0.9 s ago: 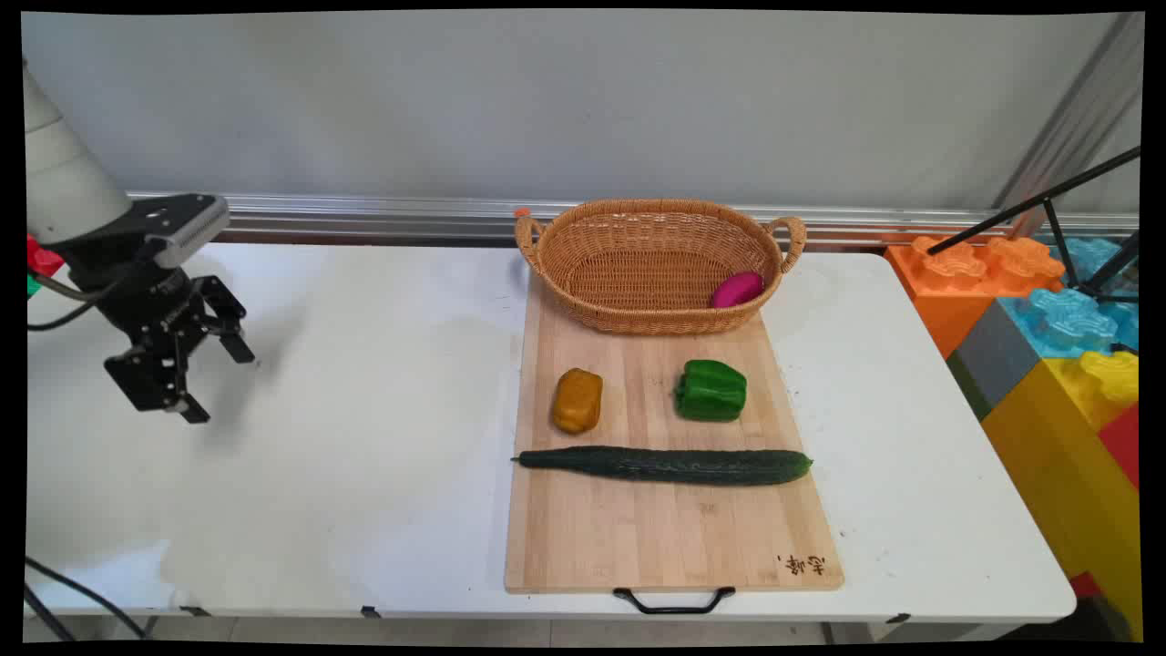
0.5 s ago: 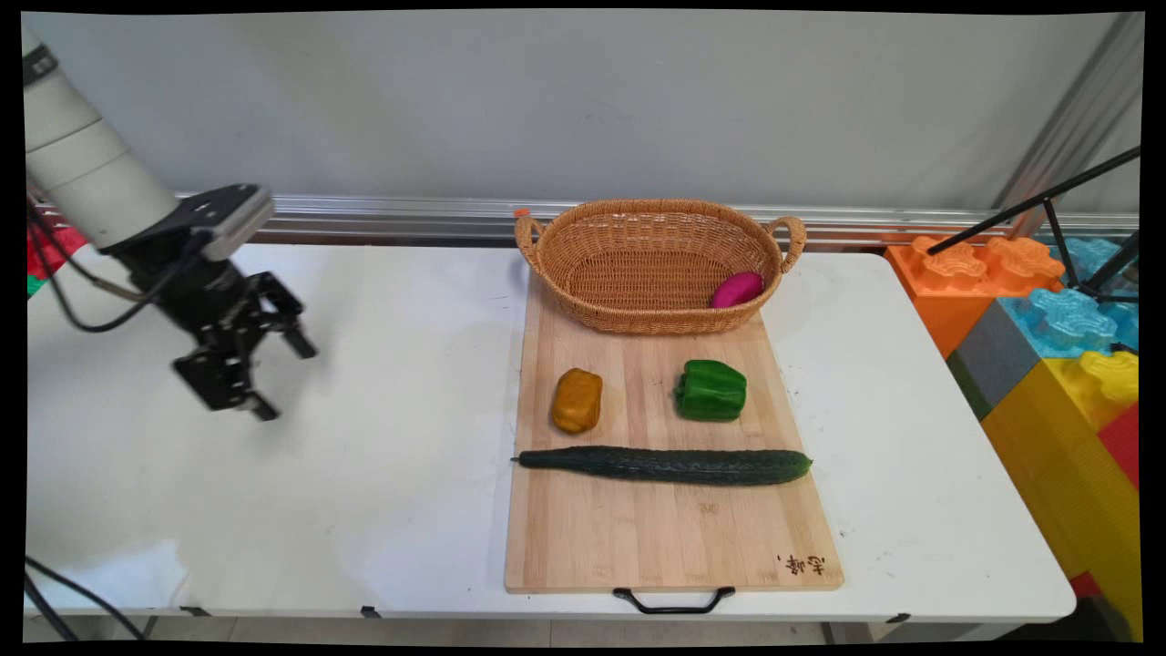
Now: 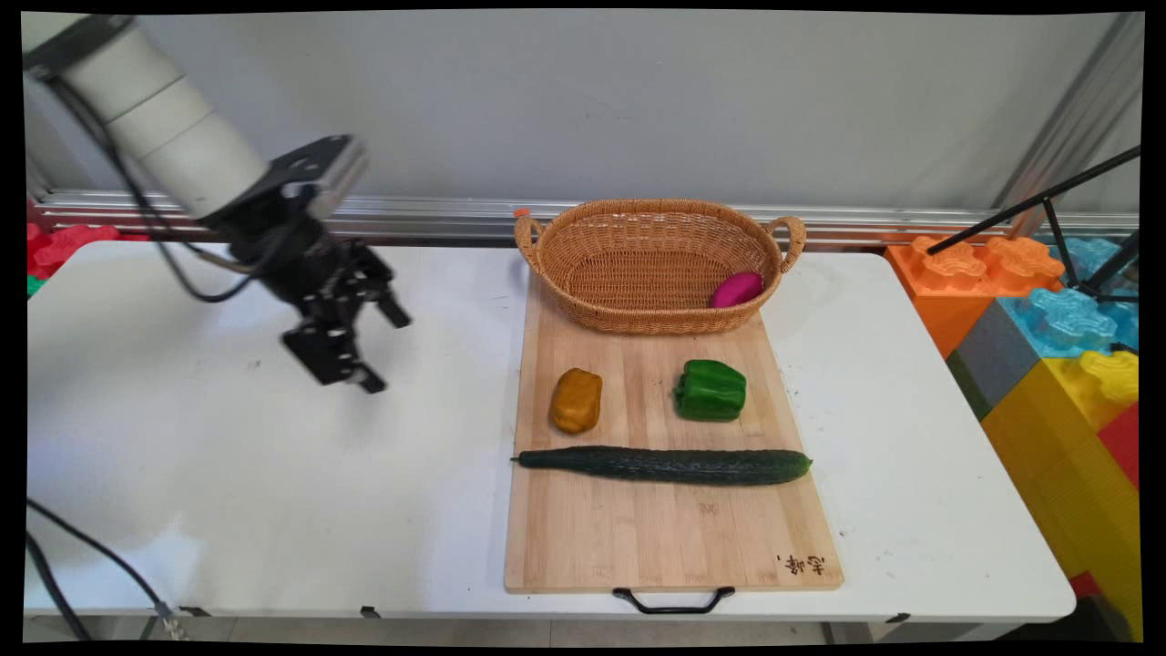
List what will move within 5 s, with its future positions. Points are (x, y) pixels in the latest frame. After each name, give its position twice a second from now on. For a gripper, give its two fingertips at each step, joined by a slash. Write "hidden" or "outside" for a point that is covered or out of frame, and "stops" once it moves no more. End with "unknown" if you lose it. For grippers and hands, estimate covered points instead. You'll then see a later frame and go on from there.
long green cucumber: (670, 466) (670, 466) (670, 466) (670, 466) (671, 466) (673, 460) (699, 439) (731, 388) (721, 305) (711, 223) (695, 190)
robot gripper: (379, 388)/(404, 324) (486, 393)/(503, 324) (572, 439)/(580, 365) (608, 477)/(618, 405) (632, 488)/(631, 424) (641, 475)/(638, 436) (668, 454)/(663, 424) (701, 405)/(690, 377) (696, 324)/(684, 298) (690, 243)/(678, 220) (678, 210)/(666, 188)

